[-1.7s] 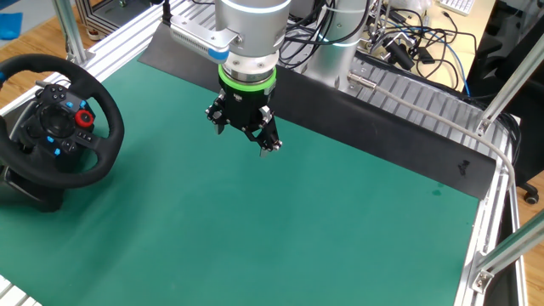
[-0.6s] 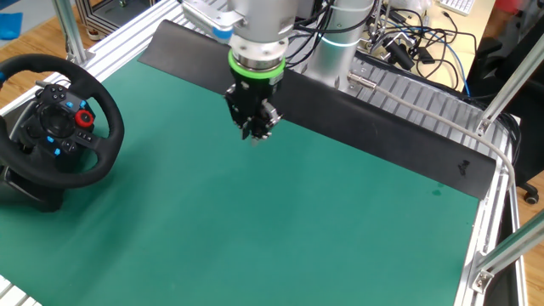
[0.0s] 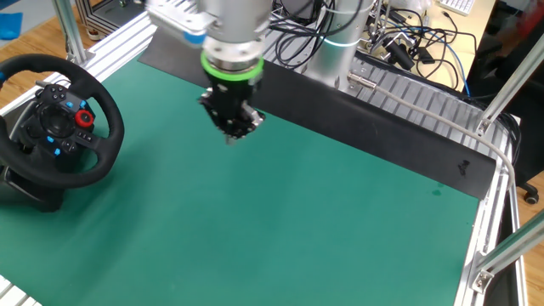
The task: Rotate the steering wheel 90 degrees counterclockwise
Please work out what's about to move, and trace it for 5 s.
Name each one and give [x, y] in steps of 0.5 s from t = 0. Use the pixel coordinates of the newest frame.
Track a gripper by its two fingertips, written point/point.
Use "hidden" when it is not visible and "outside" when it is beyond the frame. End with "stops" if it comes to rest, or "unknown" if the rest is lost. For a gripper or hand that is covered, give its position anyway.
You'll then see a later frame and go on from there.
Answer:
gripper: [232, 142]/[232, 142] [205, 141]/[205, 141] [195, 139]/[195, 139] [177, 141]/[177, 141] [161, 150]/[161, 150] stops

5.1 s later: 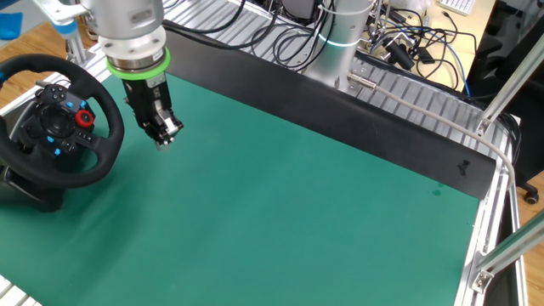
gripper: [163, 148]/[163, 148] [163, 151]/[161, 148] [163, 156]/[153, 141] [160, 153]/[136, 126] [138, 132]/[110, 105] [104, 104]/[71, 80] [86, 78]/[49, 58] [64, 67]/[28, 52] [64, 77]/[35, 63] [57, 87]/[31, 74] [60, 88]/[36, 75]

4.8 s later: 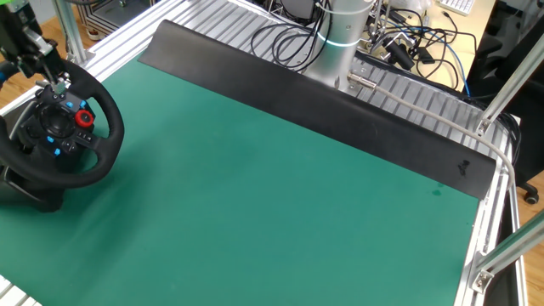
gripper: [58, 89]/[32, 76] [57, 89]/[33, 76] [61, 89]/[37, 75] [54, 89]/[39, 78] [51, 90]/[40, 78] [55, 88]/[37, 70] [45, 78]/[23, 60] [25, 69]/[1, 52] [10, 65]/outside [7, 70]/outside [8, 79]/outside

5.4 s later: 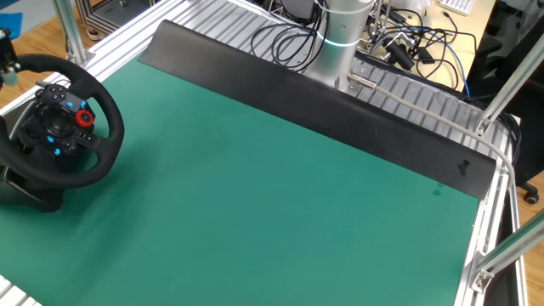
gripper: [10, 83]/outside [8, 84]/outside [3, 84]/outside [5, 84]/outside [4, 84]/outside [4, 84]/outside [7, 92]/outside [12, 87]/outside [22, 78]/outside [7, 76]/outside [10, 76]/outside

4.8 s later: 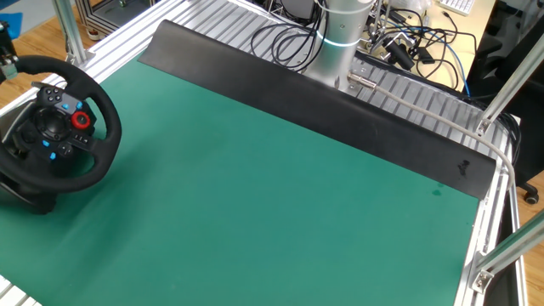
gripper: [8, 76]/outside [6, 75]/outside outside outside outside outside outside outside outside [3, 55]/outside [15, 58]/outside

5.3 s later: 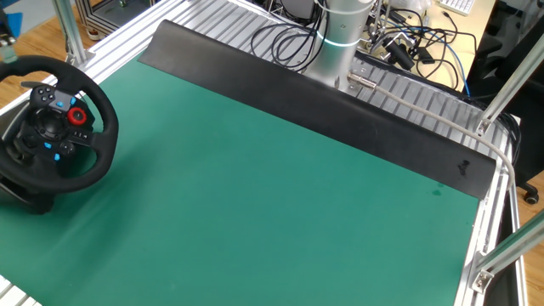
black gaming steering wheel: [49, 129] [49, 129] [49, 129] [49, 129] [49, 129] [49, 129] [47, 132] [46, 134] [44, 136] [44, 138] [40, 141]
gripper: [8, 60]/outside [22, 64]/outside [15, 69]/outside [19, 77]/outside [15, 84]/outside [16, 87]/[1, 75] [16, 87]/[6, 80] [11, 87]/[2, 81] [4, 86]/outside [2, 84]/outside outside

